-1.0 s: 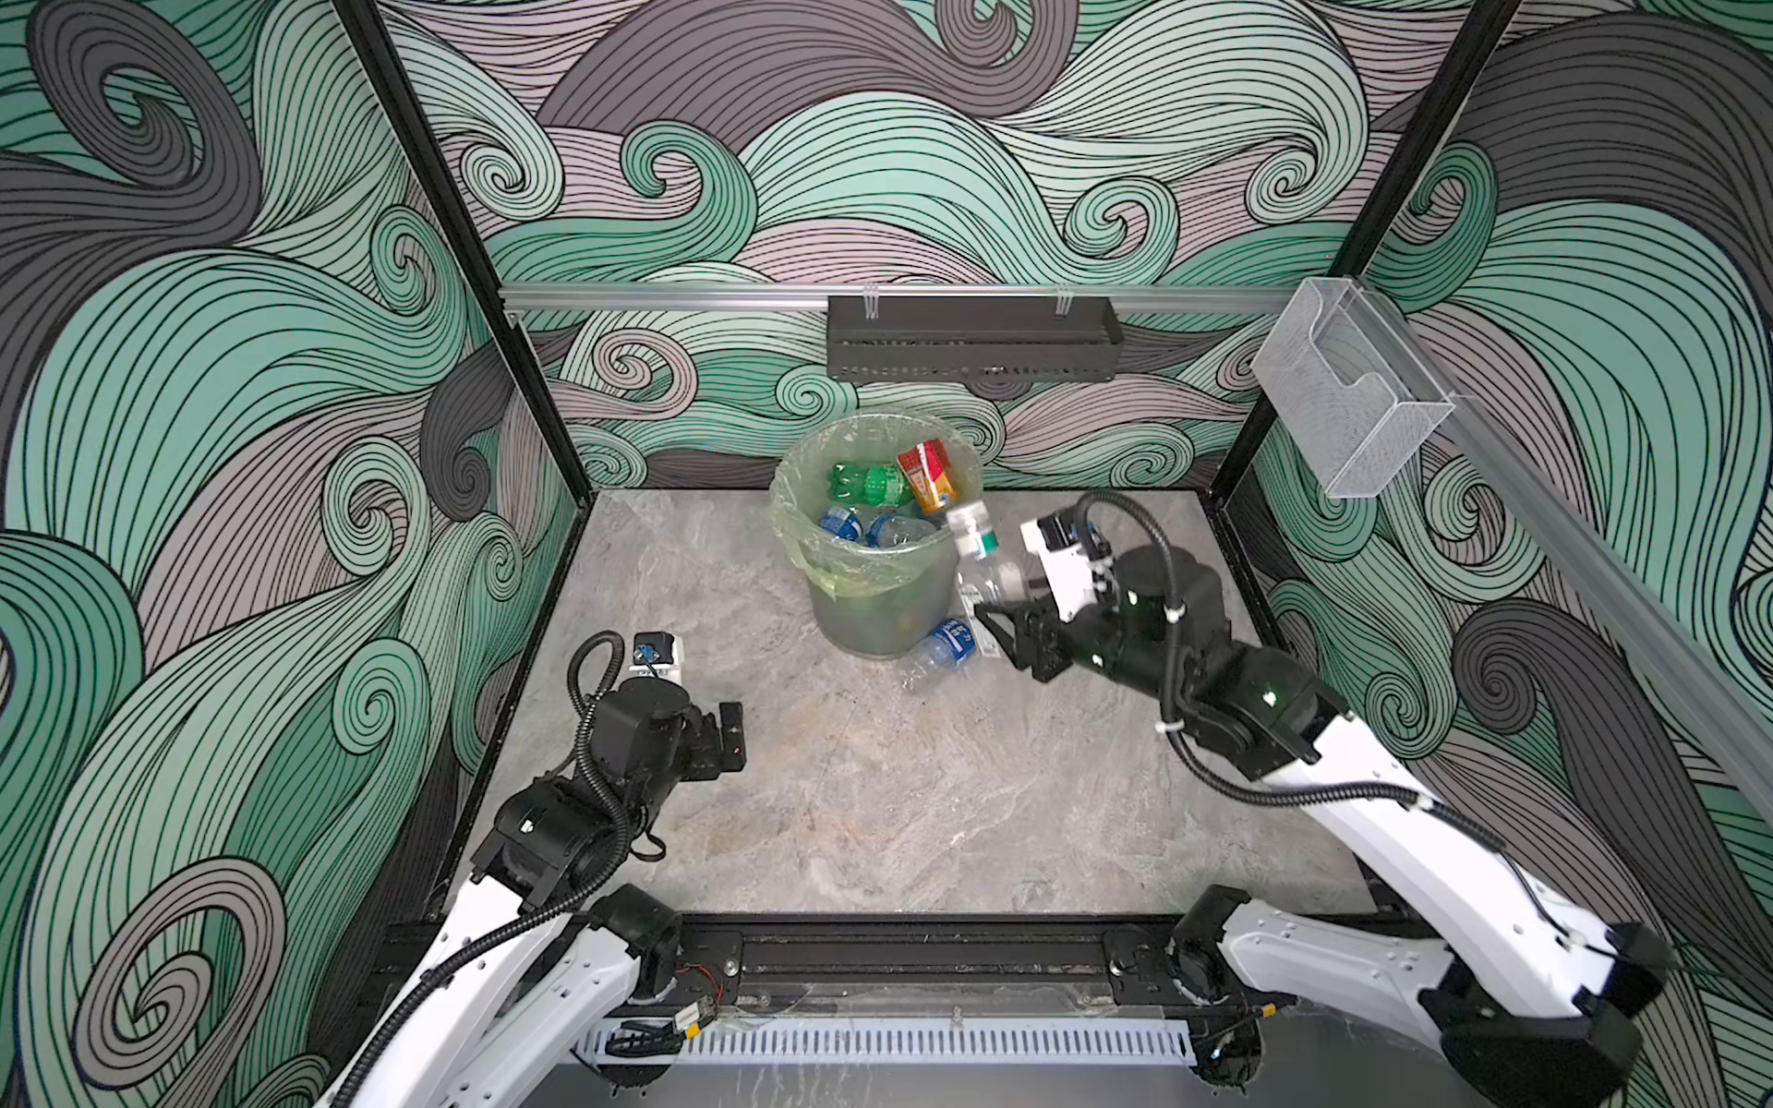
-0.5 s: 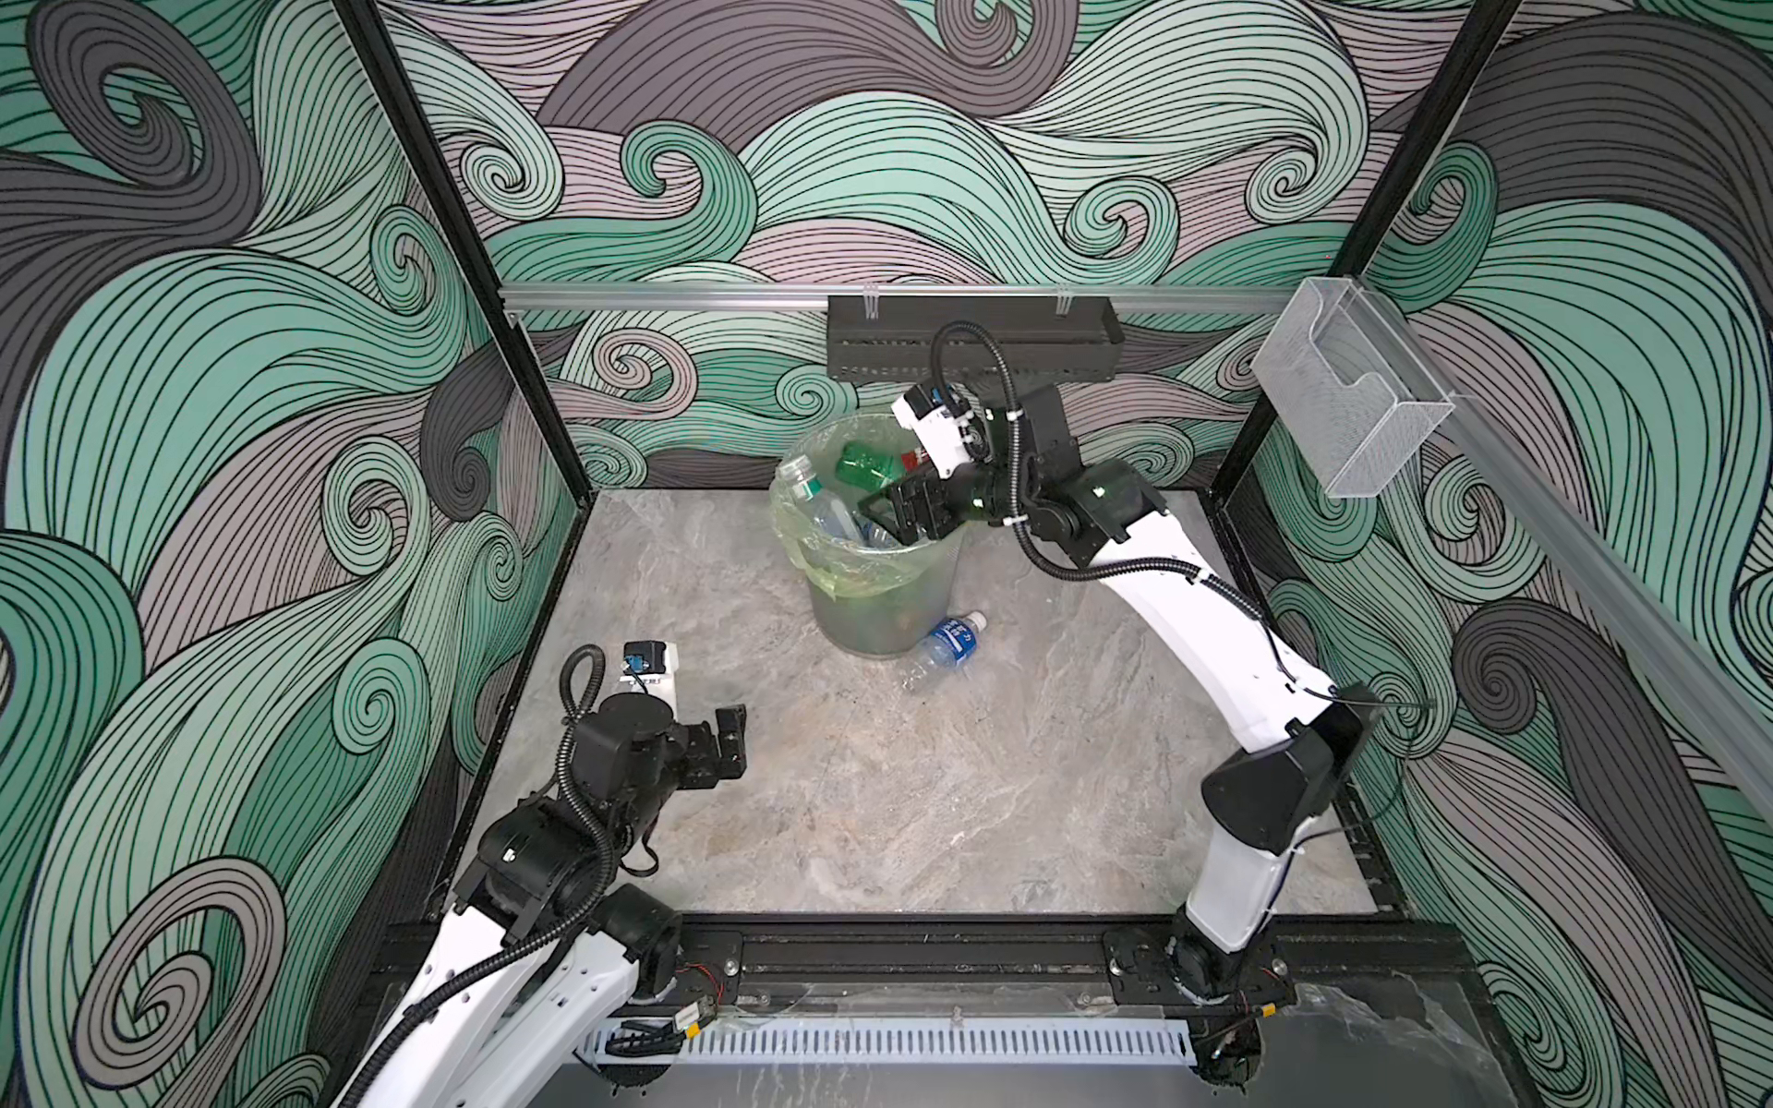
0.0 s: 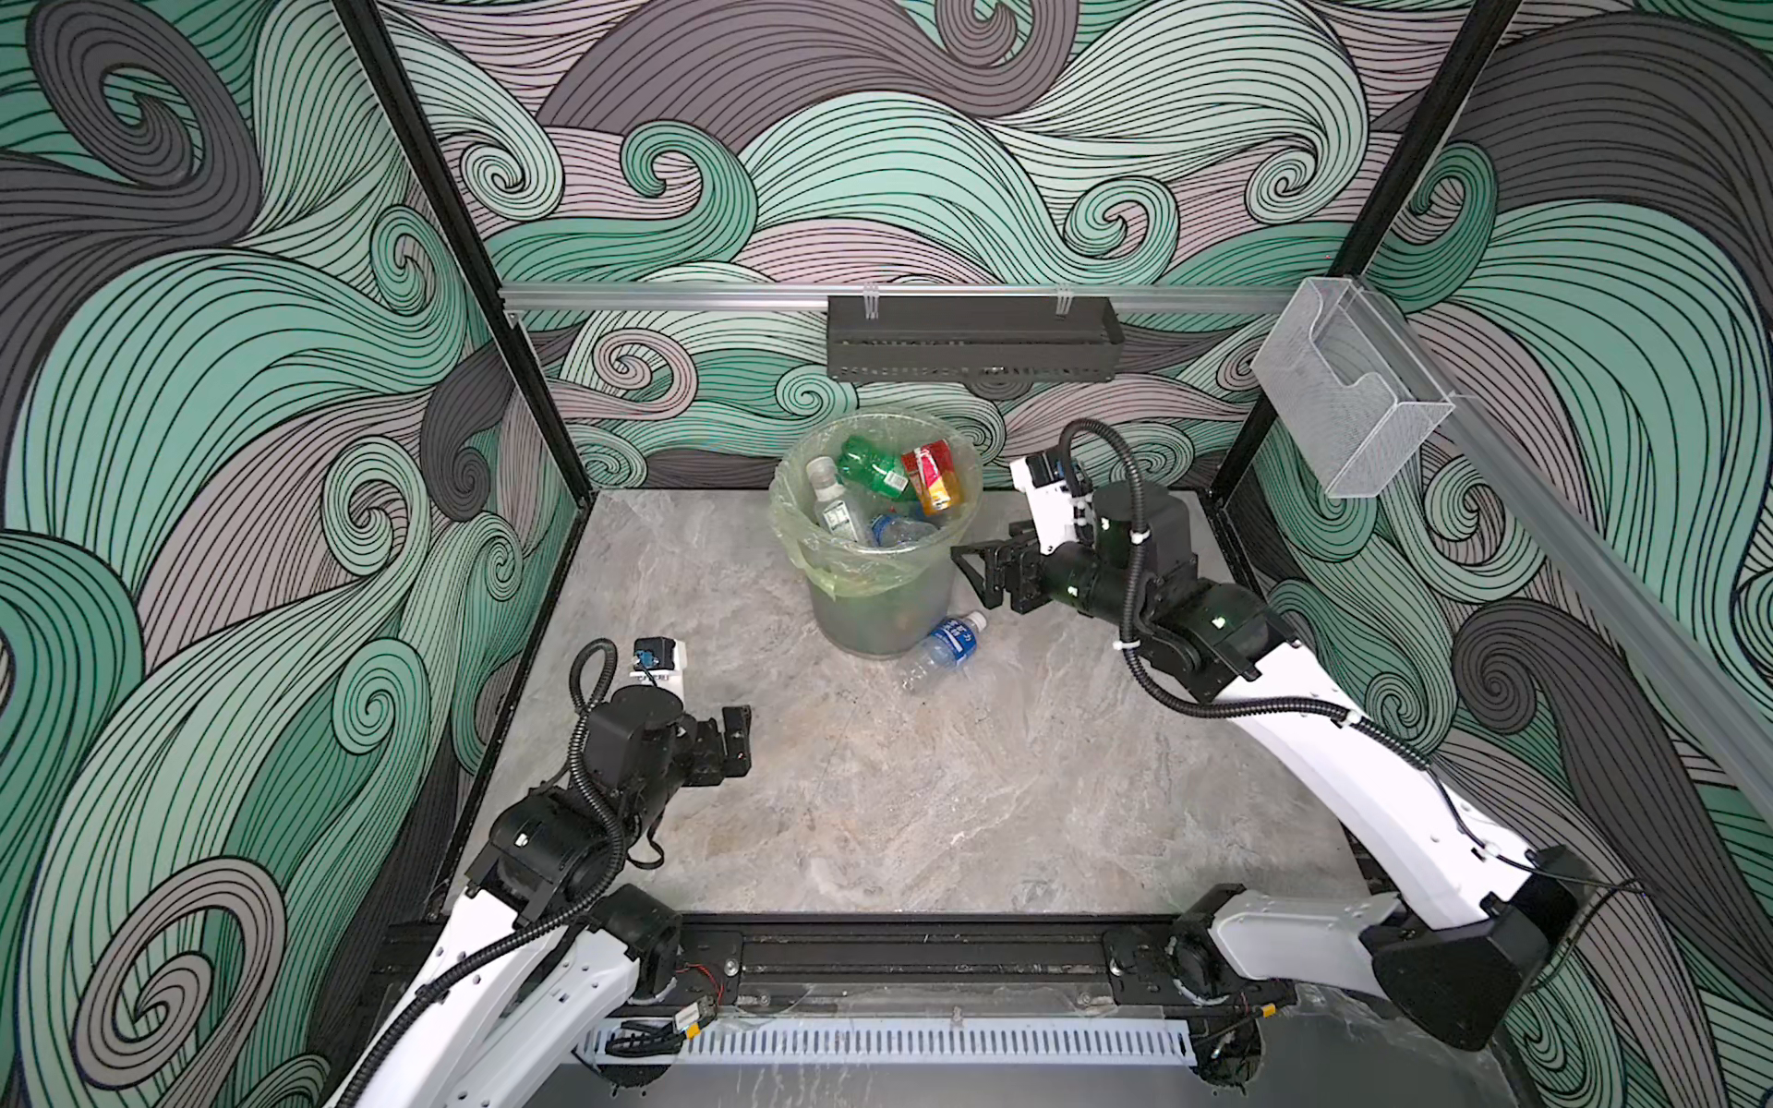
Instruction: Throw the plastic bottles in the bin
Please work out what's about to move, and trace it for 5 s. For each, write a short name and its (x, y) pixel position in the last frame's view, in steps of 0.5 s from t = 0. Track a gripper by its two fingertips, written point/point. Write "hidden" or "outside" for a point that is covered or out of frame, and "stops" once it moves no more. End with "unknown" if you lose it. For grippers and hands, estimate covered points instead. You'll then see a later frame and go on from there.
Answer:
clear bottle with blue label: (936, 651) (936, 651) (930, 653) (944, 657) (983, 659) (988, 659) (986, 659) (1022, 638) (1044, 623) (1020, 593) (897, 470)
robot's left gripper: (670, 714)/(749, 710) (667, 714)/(746, 710) (668, 714)/(747, 710) (668, 714)/(748, 710) (668, 715)/(747, 711) (670, 714)/(749, 710) (668, 716)/(747, 711) (660, 719)/(740, 714) (664, 717)/(743, 713) (673, 708)/(753, 705) (696, 679)/(773, 678)
robot's right gripper: (955, 551)/(1010, 531) (976, 623)/(1026, 637) (950, 636)/(990, 657) (936, 636)/(974, 658) (969, 655)/(1007, 672) (979, 661)/(1030, 670) (972, 665)/(1008, 667) (1004, 643)/(1038, 644) (1045, 648)/(1076, 640) (1016, 595)/(1048, 586) (930, 480)/(978, 470)

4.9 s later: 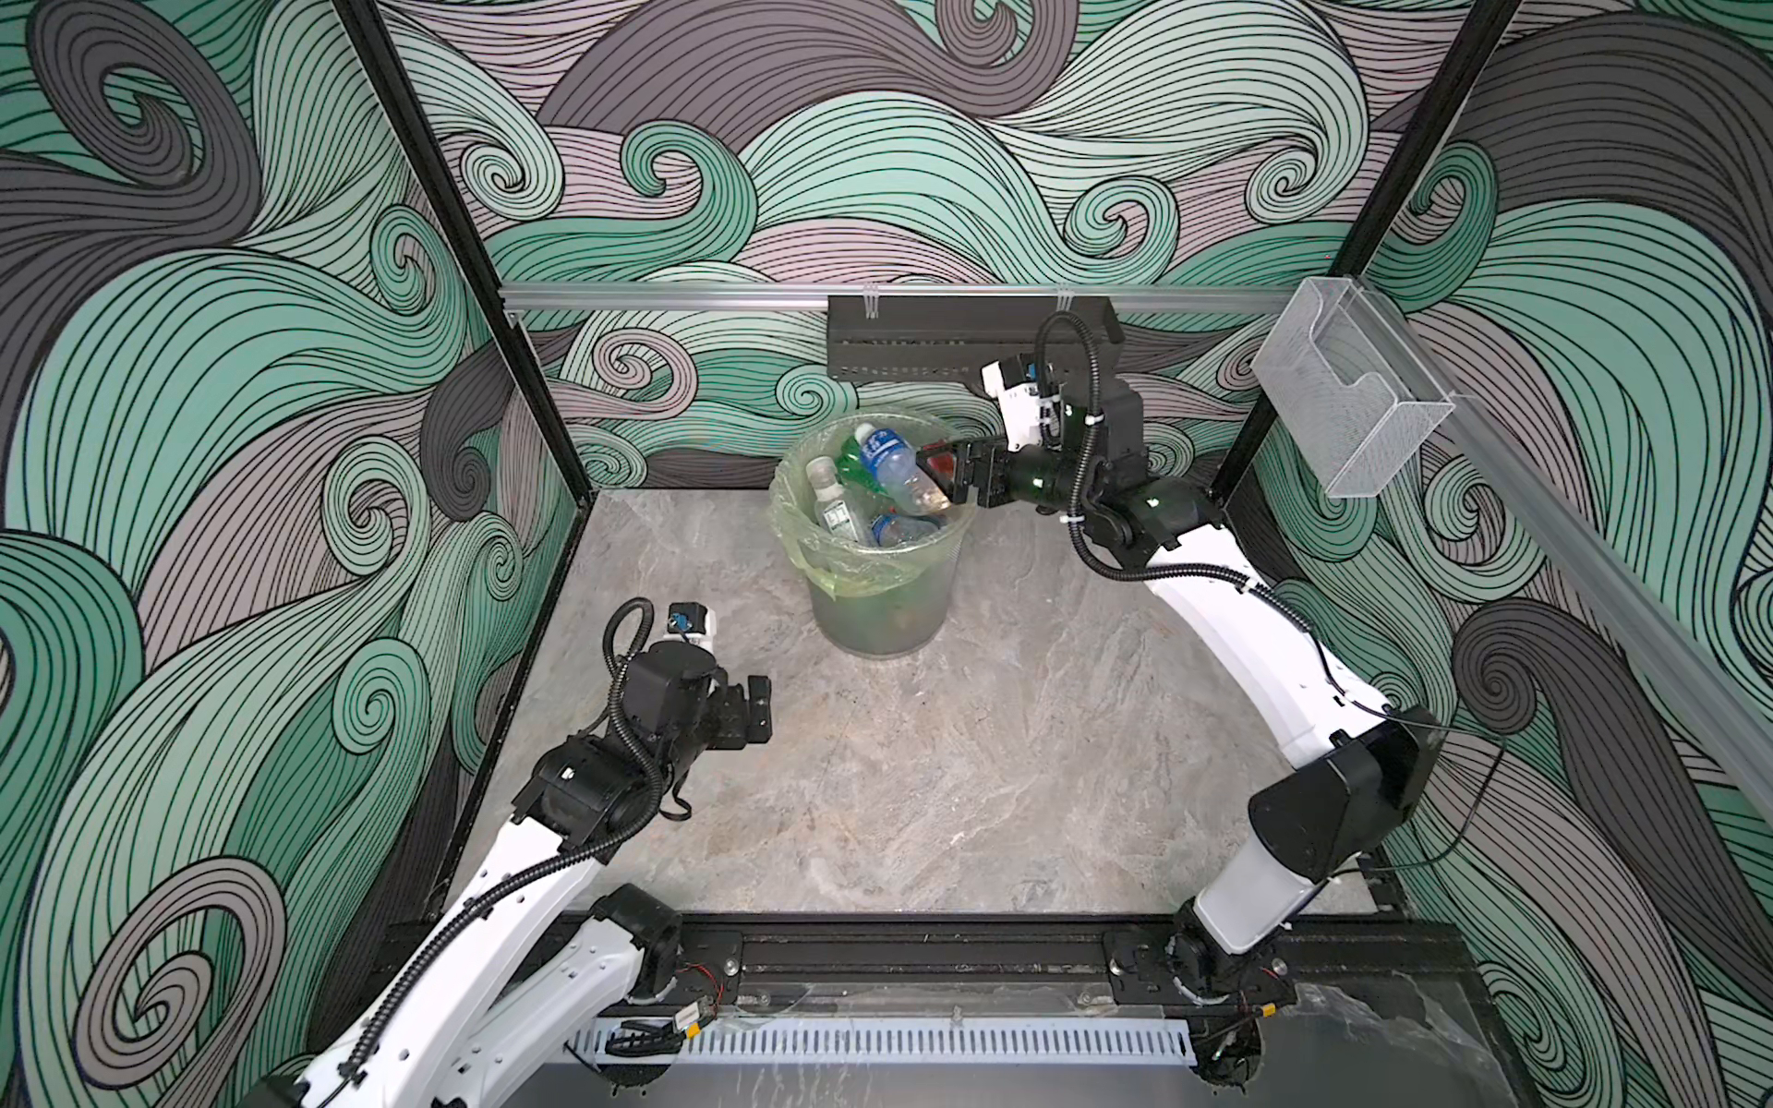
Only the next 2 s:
robot's left gripper: (691, 685)/(768, 684) (707, 650)/(784, 651) (658, 651)/(731, 643) (637, 639)/(706, 631) (636, 653)/(703, 642)
robot's right gripper: (920, 457)/(967, 449) (1037, 545)/(1099, 525) (1114, 633)/(1189, 637) (1131, 651)/(1202, 665) (1114, 639)/(1181, 649)

